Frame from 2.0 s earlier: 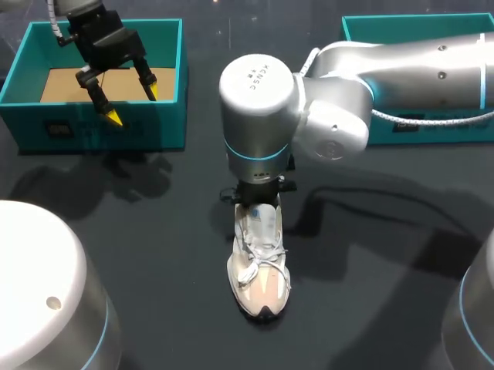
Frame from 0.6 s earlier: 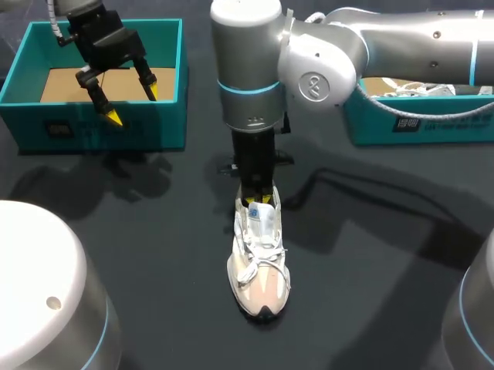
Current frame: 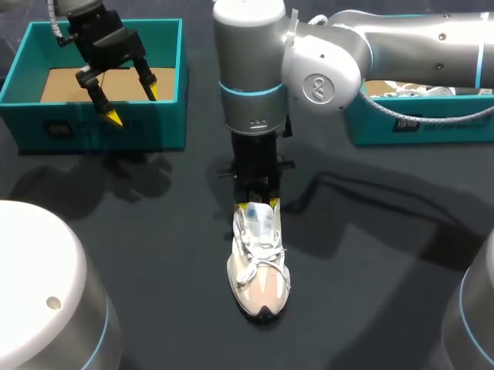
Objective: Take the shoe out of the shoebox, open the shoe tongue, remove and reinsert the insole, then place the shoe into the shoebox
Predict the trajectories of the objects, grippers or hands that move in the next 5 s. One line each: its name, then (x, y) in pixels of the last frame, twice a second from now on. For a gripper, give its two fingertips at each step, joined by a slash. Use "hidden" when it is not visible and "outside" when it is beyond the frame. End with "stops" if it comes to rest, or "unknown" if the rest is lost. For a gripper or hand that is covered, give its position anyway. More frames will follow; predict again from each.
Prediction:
robot's right gripper: (247, 213)/(265, 210) (234, 216)/(276, 211) (232, 220)/(275, 214) (234, 231)/(279, 227) (240, 242)/(277, 239) (252, 229)/(266, 227) (248, 217)/(260, 215) (250, 219)/(260, 217) (248, 214)/(260, 212) (248, 205)/(260, 201) (244, 177)/(258, 163)

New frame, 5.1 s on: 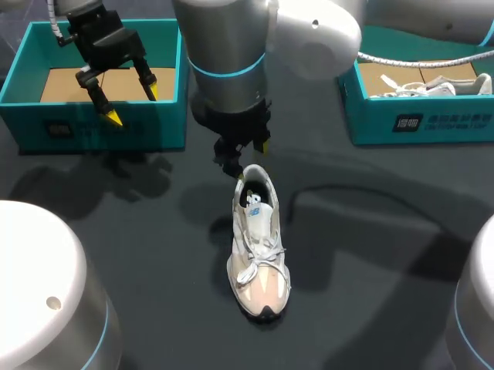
white and pink sneaker: (259, 247) (259, 247) (259, 247) (259, 247) (259, 247) (258, 247) (258, 246) (261, 240) (272, 226) (291, 207) (326, 177)
robot's right gripper: (240, 178)/(258, 157) (241, 184)/(248, 145) (247, 182)/(242, 145) (251, 186)/(249, 154) (249, 191)/(248, 163) (249, 196)/(249, 172) (253, 194)/(252, 178) (254, 187)/(254, 179) (269, 158)/(269, 149) (273, 155)/(273, 146) (319, 107)/(318, 97)

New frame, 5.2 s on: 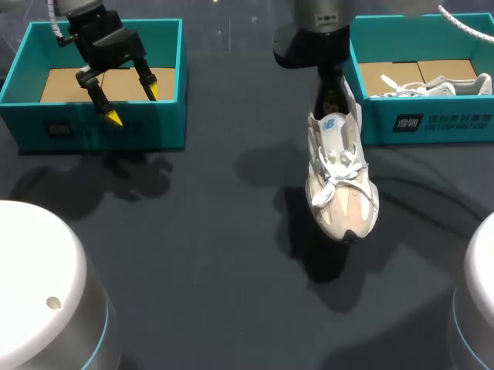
white and pink sneaker: (340, 165) (361, 145) (411, 92) (431, 75) (459, 52) (487, 28) (492, 24) (483, 26) (474, 20) (465, 12) (456, 5)
robot's right gripper: (330, 98)/(329, 89) (351, 82)/(350, 72) (405, 30)/(404, 20) (432, 3)/outside outside outside outside outside outside outside outside

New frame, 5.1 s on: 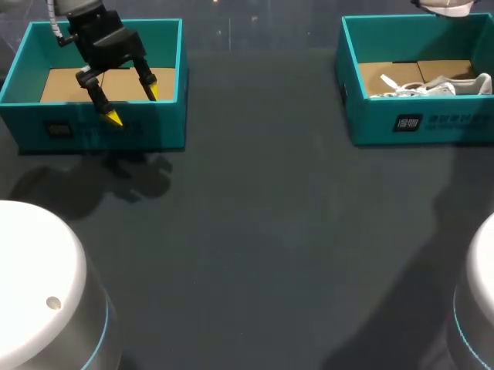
white and pink sneaker: (454, 3) (442, 5) (448, 9) (445, 18) (439, 31) (431, 41) (425, 45) (419, 50) (417, 56) (415, 62) (413, 63)
robot's right gripper: outside outside outside outside outside (490, 33)/outside (478, 38)/(487, 36) (470, 43)/(478, 41) (465, 52)/(474, 50) (461, 60)/(469, 59) (458, 66)/(466, 65)

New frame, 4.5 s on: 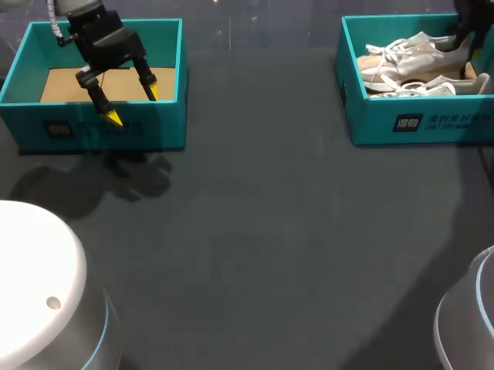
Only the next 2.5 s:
robot's left gripper: (151, 103)/(121, 125) (151, 103)/(121, 125) (151, 103)/(121, 125) (151, 103)/(121, 125) (151, 102)/(121, 124) (130, 80)/(115, 103)
robot's right gripper: (461, 60)/(469, 59) (458, 66)/(466, 65) (454, 66)/(467, 64) (447, 61)/(474, 58) (447, 41)/(481, 39) (447, 35)/(483, 33)

